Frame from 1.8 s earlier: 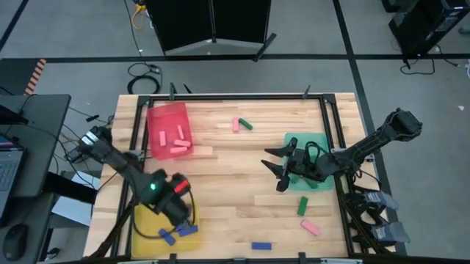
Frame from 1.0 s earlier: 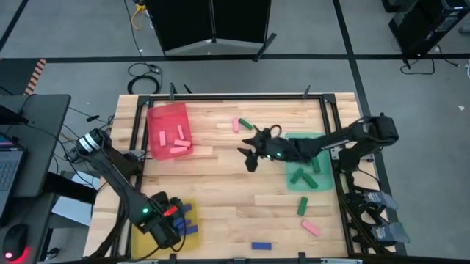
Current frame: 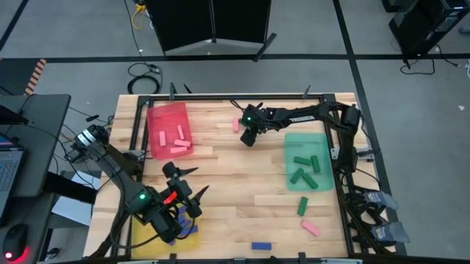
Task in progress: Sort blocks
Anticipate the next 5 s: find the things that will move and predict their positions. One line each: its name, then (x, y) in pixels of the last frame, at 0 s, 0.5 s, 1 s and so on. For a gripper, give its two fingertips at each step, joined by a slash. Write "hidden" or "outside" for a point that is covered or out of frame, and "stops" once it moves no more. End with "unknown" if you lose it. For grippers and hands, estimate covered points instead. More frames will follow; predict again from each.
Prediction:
green block: (245, 124) hidden hidden hidden hidden hidden hidden (308, 148) stops
robot's left gripper: (198, 167)/(209, 184) (198, 167)/(209, 184) (200, 163)/(211, 180) (214, 140)/(224, 152) (220, 118)/(229, 127) (229, 119)/(235, 129) (233, 118)/(231, 129) (230, 118)/(227, 129) (236, 120)/(232, 130) (232, 120)/(232, 126) (232, 122)/(232, 124)
robot's right gripper: (246, 133)/(251, 126) (246, 130)/(248, 127) (250, 125)/(252, 123) (280, 140)/(282, 138) (303, 157)/(306, 155) (297, 161)/(311, 154) (294, 161)/(306, 153) stops

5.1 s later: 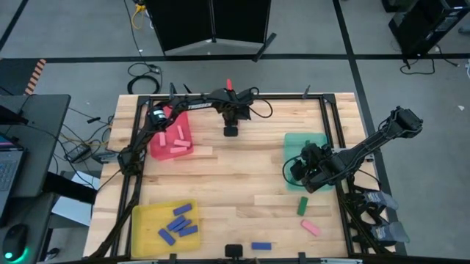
blue block: (261, 246) (261, 246) (261, 246) (261, 246) (261, 246) (261, 246) (261, 246) (261, 246) (261, 246) (239, 238) (212, 228)
robot's left gripper: (233, 121)/(233, 123) (232, 112)/(233, 115) (180, 123)/(182, 125) (170, 127)/(178, 131) (191, 133)/(198, 141) (200, 154)/(204, 165) (202, 172)/(204, 184) (200, 176)/(201, 188) stops
robot's right gripper: (294, 159)/(304, 152) (294, 159)/(304, 152) (293, 158)/(302, 152) (266, 168)/(272, 159) (258, 213)/(259, 200) (274, 226)/(276, 213) (274, 243)/(275, 230) (263, 254)/(262, 239) (264, 251)/(264, 239) (258, 240)/(258, 234) (210, 220)/(210, 213)

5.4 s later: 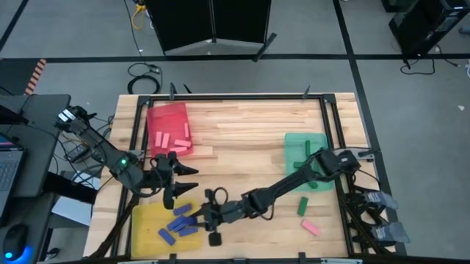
blue block: (189, 221) (181, 228) (177, 231) stops
robot's left gripper: (199, 172)/(199, 185) (199, 171)/(199, 184) (199, 171)/(199, 183) (235, 185)/(238, 197) (281, 203)/(284, 216) (294, 207)/(298, 220) (295, 205)/(299, 218) (289, 212)/(293, 224) (276, 216)/(279, 227) (279, 217)/(282, 227) (287, 222)/(288, 233)
robot's right gripper: (190, 223)/(189, 216) (177, 236)/(176, 219) (203, 220)/(204, 207) (273, 181)/(273, 180) (294, 174)/(294, 174) (293, 180)/(293, 180) (291, 185)/(291, 184) (280, 233)/(280, 232) (302, 233)/(302, 233) (309, 225)/(309, 225) (311, 222)/(311, 222)

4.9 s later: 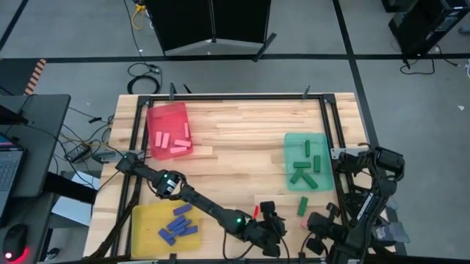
pink block: (311, 227) hidden hidden (311, 233) (310, 234) (310, 235) (310, 235) (310, 235) (310, 235) (310, 235) (307, 245)
robot's left gripper: (285, 219)/(287, 230) (288, 227)/(288, 238) (292, 230)/(292, 241) (301, 223)/(301, 234) (303, 229)/(301, 239) (304, 229)/(301, 243) (302, 226)/(300, 240) (301, 226)/(300, 238) (301, 227)/(300, 238) (300, 230)/(299, 237) (299, 232)/(298, 236)
robot's right gripper: (312, 223)/(312, 223) (310, 222)/(310, 222) (307, 226)/(307, 226) (300, 221)/(300, 221) (297, 212)/(297, 212) stops

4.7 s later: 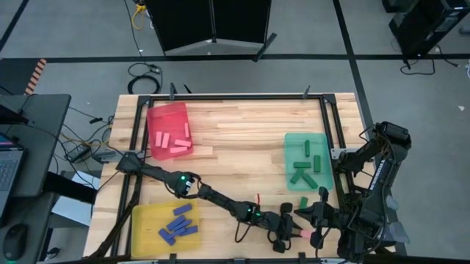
pink block: (310, 235) (305, 252) (296, 246) (296, 246) (295, 246) (295, 246) (295, 246) (295, 244) (296, 241) stops
robot's left gripper: (300, 231)/(299, 237) (299, 233)/(298, 235) (300, 222)/(299, 230) (301, 222)/(299, 233) (289, 241)/(286, 256) (287, 236)/(286, 257) (288, 234)/(287, 255) (290, 232)/(290, 247) (291, 232)/(291, 244) (291, 235)/(290, 241) (288, 226)/(288, 232)

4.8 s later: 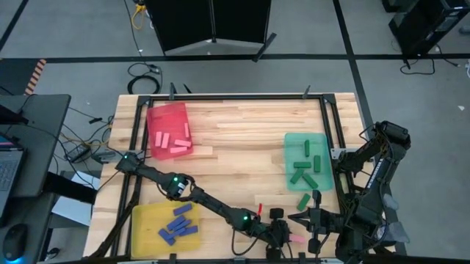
robot's left gripper: (291, 233)/(290, 239) (287, 219)/(287, 225) (266, 189)/(266, 194) (244, 163)/(244, 168) (223, 141)/(224, 146) (178, 132)/(182, 135) (167, 133)/(171, 136) (184, 132)/(192, 138) (201, 135)/(206, 142) stops
robot's right gripper: (289, 217)/(289, 217) (290, 208)/(290, 207) (295, 199)/(295, 199) (295, 200)/(295, 200) (296, 202)/(296, 201) (294, 199)/(294, 198) (264, 195)/(265, 194) (281, 215)/(282, 207) (299, 226)/(292, 211) (305, 213)/(296, 203) (308, 209)/(299, 200)

